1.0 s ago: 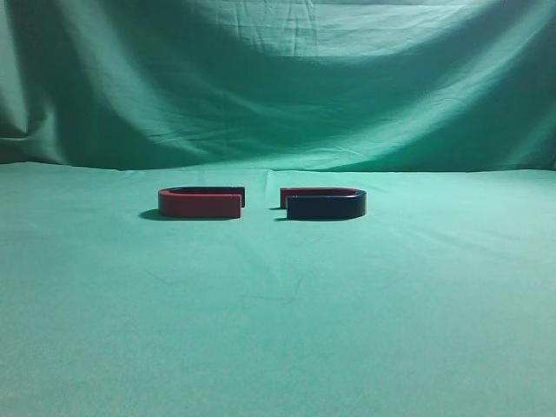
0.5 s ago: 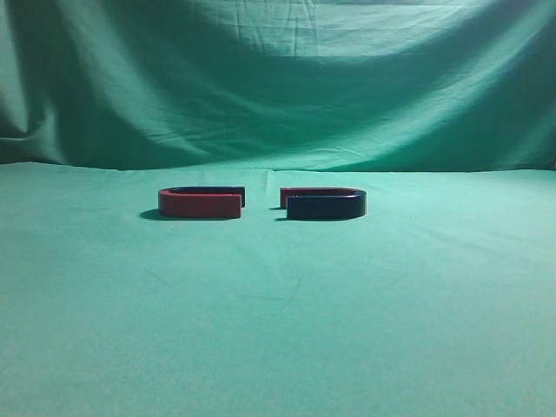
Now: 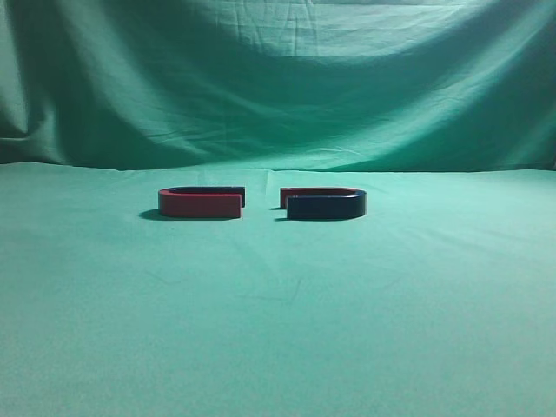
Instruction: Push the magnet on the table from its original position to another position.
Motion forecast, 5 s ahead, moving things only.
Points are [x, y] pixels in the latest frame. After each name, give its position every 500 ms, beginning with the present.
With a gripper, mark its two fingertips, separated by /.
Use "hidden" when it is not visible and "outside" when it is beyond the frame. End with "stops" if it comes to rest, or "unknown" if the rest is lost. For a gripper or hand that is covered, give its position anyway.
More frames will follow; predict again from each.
red and blue horseshoe magnet: [323, 203] [323, 203] [323, 203] [323, 203] [323, 203] [322, 203] [320, 203] [292, 202] [285, 202] stops
robot's right gripper: outside outside outside outside [450, 88]/[450, 88] [406, 190]/[406, 190] [378, 210]/[378, 210] [344, 205]/[344, 205] [339, 174]/[339, 174] outside outside

